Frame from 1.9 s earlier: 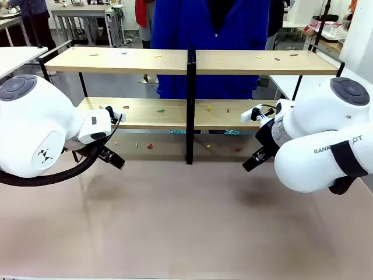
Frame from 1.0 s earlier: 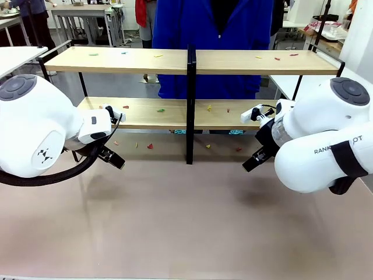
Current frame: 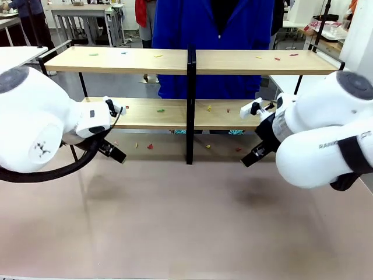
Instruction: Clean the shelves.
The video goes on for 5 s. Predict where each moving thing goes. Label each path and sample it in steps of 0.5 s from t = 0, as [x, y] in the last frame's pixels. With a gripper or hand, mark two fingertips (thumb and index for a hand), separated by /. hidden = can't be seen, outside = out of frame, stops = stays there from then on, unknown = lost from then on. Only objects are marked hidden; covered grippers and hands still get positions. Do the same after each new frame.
turquoise microfiber duster: [236, 127] [236, 127] [236, 127] [226, 102] [216, 53] [224, 13] [238, 4] [241, 2] [246, 5] [252, 12] [256, 17]
hand on the right: outside outside outside outside [231, 53]/[223, 67] [234, 13]/[227, 22] [240, 0]/[237, 3] [238, 0]/[234, 7] [237, 4]/[231, 13] [236, 11]/[229, 20] [235, 16]/[228, 26]
robot's left gripper: [124, 163]/[105, 150] [69, 103]/[54, 85] outside outside outside stops
robot's right gripper: [262, 150]/[243, 163] [306, 94]/[286, 111] [372, 66]/[354, 87] [368, 71]/[349, 92] [361, 74]/[343, 95] [361, 74]/[342, 95] [366, 57]/[345, 72] [363, 57]/[341, 61] [364, 55]/[341, 59] [364, 56]/[341, 60] [338, 42]/[324, 22]

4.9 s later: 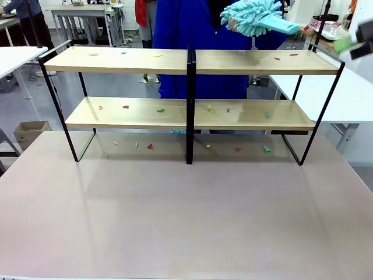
turquoise microfiber duster: [256, 17] [256, 17] [258, 18] [259, 18] [258, 17] [259, 18] [274, 12] hidden hidden hidden hidden
turquoise microfiber duster: [180, 128] [180, 128] [180, 128] [180, 128] [180, 128] [181, 128] [188, 128] [193, 128] hidden hidden [194, 129]
hand on the right: [235, 16]/[228, 26] [235, 16]/[228, 25] [236, 17]/[229, 25] [236, 17]/[230, 25] [236, 17]/[229, 25] [240, 9]/[225, 29] [245, 2]/[221, 33] outside [228, 131]/[233, 134] [230, 131]/[235, 134] [227, 131]/[231, 134]
robot's right gripper: [347, 53]/[331, 42] [323, 21]/outside [288, 37]/[276, 2] [273, 30]/[264, 7] [269, 30]/[263, 17] [268, 28]/[266, 24] [280, 24]/[278, 19] outside outside outside outside

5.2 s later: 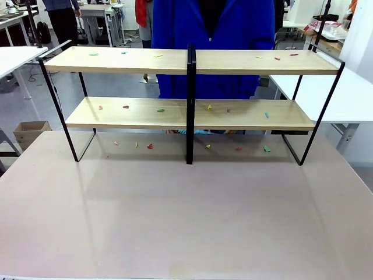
turquoise microfiber duster: hidden hidden [326, 160] [281, 169] [236, 178] [191, 187] [232, 244] [256, 276] [249, 268] [220, 237] [190, 195]
turquoise microfiber duster: [194, 129] [213, 117] [210, 124] [206, 119] [203, 114] [199, 108] [201, 118] [209, 125] [230, 127] [242, 127] hidden
hand on the left: [178, 130]/[174, 134] outside [213, 95]/[210, 99] [208, 90]/[206, 94] [204, 85]/[202, 89] [200, 80]/[198, 83] [205, 90]/[201, 94] [214, 96]/[209, 100] [227, 96]/[223, 100] [239, 96]/[235, 100] [246, 96]/[242, 100]
hand on the right: [224, 131]/[228, 134] [223, 99]/[221, 107] [220, 101]/[217, 108] outside outside outside outside outside outside outside outside
robot's right gripper: outside outside outside outside [311, 207]/[310, 211] [225, 198]/[222, 200] [269, 232]/[269, 235] outside outside [296, 250]/[296, 255] [228, 211]/[225, 213]

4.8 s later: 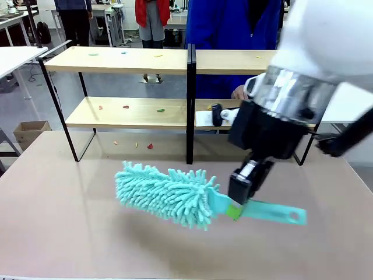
turquoise microfiber duster: [192, 199] [185, 188] [178, 177] [171, 166] [168, 160] [167, 155] [163, 154] [152, 153] [140, 152] [131, 156] [125, 167]
turquoise microfiber duster: hidden hidden hidden [274, 125] [265, 123] [259, 120] hidden hidden hidden hidden hidden
robot's right gripper: [237, 214]/[234, 216] [225, 207]/[222, 209] [197, 181]/[193, 181] [189, 179]/[185, 179] [182, 173]/[179, 173] [177, 171]/[173, 171] [176, 171]/[173, 171] [162, 166]/[158, 166] [147, 168]/[144, 168] [142, 167]/[138, 167] [146, 166]/[143, 167]

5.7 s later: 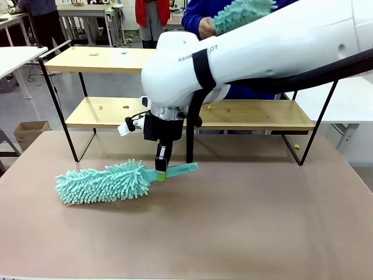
turquoise microfiber duster: [117, 183] [117, 157] [163, 184] [256, 135] [300, 85] [343, 35] hidden hidden hidden hidden [344, 104]
turquoise microfiber duster: [238, 16] [205, 6] [202, 34] [225, 36] [249, 37] [273, 38] [293, 39] [299, 39] [292, 35] [277, 36] [262, 38]
thin yellow paper scrap: hidden hidden [258, 57] [258, 57] hidden hidden hidden [329, 156] stops
small red paper scrap: hidden hidden hidden [277, 59] hidden hidden hidden [304, 147] stops
long red paper scrap: hidden [294, 55] hidden [294, 55] hidden hidden hidden hidden [320, 57] stops
hand on the left: [213, 23]/[214, 31] outside [212, 16]/[205, 20] [224, 16]/[217, 23] [241, 21]/[234, 28] [257, 26]/[251, 34] [272, 29]/[267, 37] [276, 29]/[270, 37] [268, 27]/[263, 35] [258, 26]/[254, 34] [249, 25]/[244, 34]
robot's right gripper: [161, 177]/[160, 179] [170, 168]/[169, 169] [218, 195]/[217, 197] [308, 176]/[309, 178] outside outside outside outside outside outside outside

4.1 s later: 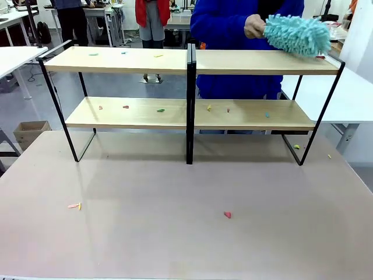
turquoise microfiber duster: hidden hidden [344, 104] [350, 78] [357, 46] [365, 50] [363, 75] [326, 146] [308, 155] [286, 143] [256, 125]
turquoise microfiber duster: [290, 34] [274, 36] [258, 38] [266, 35] [280, 32] hidden hidden hidden hidden [178, 127] [176, 93]
hand on the left: [266, 26]/[261, 34] [256, 25]/[252, 34] [247, 25]/[243, 34] [251, 27]/[246, 36] [258, 31]/[253, 39] outside outside outside [177, 125]/[173, 129] [178, 112]/[174, 118] [170, 71]/[165, 77]
robot's right gripper: outside outside outside outside outside outside outside outside outside [315, 156]/[311, 156] [280, 135]/[276, 135]

